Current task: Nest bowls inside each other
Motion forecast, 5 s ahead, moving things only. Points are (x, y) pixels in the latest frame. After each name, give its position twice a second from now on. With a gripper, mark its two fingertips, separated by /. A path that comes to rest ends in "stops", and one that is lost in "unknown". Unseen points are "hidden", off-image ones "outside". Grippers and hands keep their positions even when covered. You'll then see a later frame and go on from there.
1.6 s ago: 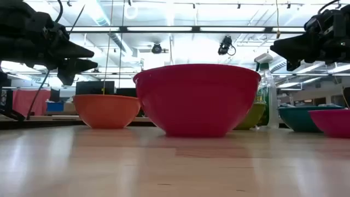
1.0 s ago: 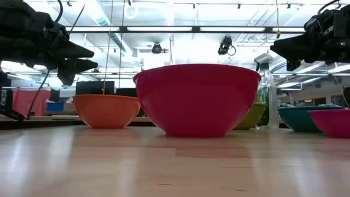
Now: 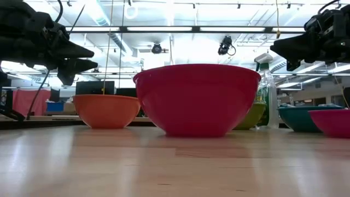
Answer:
orange bowl: (107, 112) (107, 112) (107, 112) (107, 112) (107, 112) (107, 112) (107, 112) (107, 112) (107, 112) (110, 106) (148, 71)
robot's left gripper: (97, 65)/(93, 55) (97, 65)/(93, 55) (98, 48)/(94, 35) (93, 19)/(86, 5) (92, 29)/(88, 14) (93, 46)/(98, 40) (80, 74)/(93, 68) (68, 93)/(85, 91) (69, 107)/(80, 106) (83, 102)/(84, 102) (127, 55)/(128, 54)
robot's right gripper: (273, 45)/(270, 48) (273, 45)/(270, 48) (271, 45)/(269, 48) (286, 17)/(284, 23) (285, 7)/(282, 14) (242, 26)/(243, 31) (208, 36)/(210, 42) (204, 36)/(209, 50) (203, 36)/(208, 48) (203, 36)/(208, 48) (208, 42)/(214, 53)

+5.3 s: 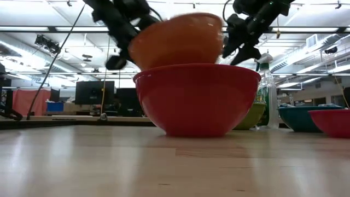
olive green bowl: (241, 116) (241, 116) (241, 116) (243, 116) (225, 73) (209, 39) (209, 70) (211, 71) (211, 71) (208, 74) (206, 78)
robot's left gripper: (150, 71)/(151, 70) (162, 89)/(168, 85) (159, 65)/(168, 55) (154, 50)/(160, 42) (142, 54)/(149, 47) (143, 53)/(150, 46) (145, 52)/(152, 44) (155, 40)/(159, 29) (196, 31)/(200, 10) (215, 74)/(228, 60) (218, 79)/(232, 67)
robot's right gripper: (224, 58)/(231, 66) (238, 66)/(243, 73) (248, 99)/(247, 99) (247, 117)/(247, 117) (232, 71)/(232, 71) (224, 29)/(222, 31) (231, 31)/(218, 43) (272, 38)/(267, 49) (303, 77)/(305, 81) (294, 71)/(295, 76) (292, 66)/(293, 72)

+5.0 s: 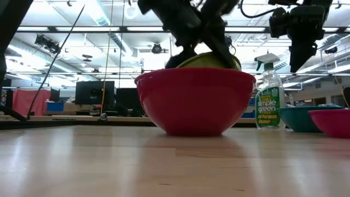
large red bowl: (195, 102) (192, 102) (188, 102) stops
olive green bowl: (206, 78) (201, 80) (197, 83) (195, 84) hidden hidden hidden hidden hidden hidden hidden
teal bowl: (310, 119) (310, 119) (310, 119) (310, 119) (310, 119) (310, 119) (310, 120) (290, 101) (257, 69) (222, 58) (199, 71)
robot's left gripper: (218, 79)/(232, 67) (213, 73)/(214, 72) (205, 68)/(206, 67) (199, 68)/(212, 58) (187, 86)/(196, 82) (182, 58)/(190, 56) (166, 44)/(174, 42) (153, 35)/(159, 33) (160, 30)/(166, 27) (156, 22)/(160, 15) (135, 28)/(140, 21)
robot's right gripper: (292, 66)/(293, 72) (290, 65)/(291, 72) (288, 65)/(290, 71) (298, 71)/(301, 75) (293, 74)/(296, 77) (296, 96)/(299, 95) (295, 112)/(296, 109) (291, 116)/(291, 116) (277, 74)/(277, 74) (220, 41)/(220, 42) (208, 71)/(206, 73)

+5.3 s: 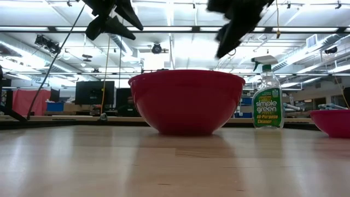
small pink bowl: (343, 124) (343, 124) (342, 124) (327, 117) (265, 82) (203, 48) hidden hidden hidden hidden hidden
robot's left gripper: (136, 37)/(143, 29) (137, 37)/(145, 26) (137, 38)/(146, 27) (137, 38)/(145, 28) (136, 39)/(145, 29) (136, 39)/(144, 29) (135, 40)/(143, 30) (127, 38)/(134, 28) (115, 14)/(121, 3) (112, 21)/(113, 12) (98, 27)/(98, 25)
robot's right gripper: (224, 49)/(218, 58) (308, 72)/(299, 79) (326, 112)/(318, 111) (320, 119)/(319, 119) (288, 77)/(288, 78) (208, 62)/(208, 63) (207, 79)/(210, 86) (232, 42)/(234, 51) (252, 39)/(251, 51) (258, 21)/(254, 33) (280, 8)/(276, 17)

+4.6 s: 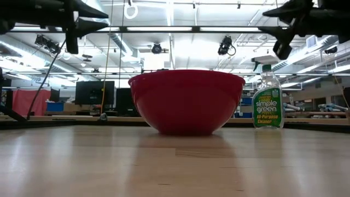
robot's left gripper: (108, 24)/(109, 16) (97, 30)/(97, 29) (98, 40)/(98, 40) (97, 44)/(97, 44) (93, 67)/(93, 66) (93, 74)/(93, 73) stops
robot's right gripper: (262, 17)/(258, 28) (283, 12)/(280, 20) (278, 29)/(275, 34) (275, 41)/(273, 47) (285, 23)/(281, 29) (282, 30)/(279, 36) stops

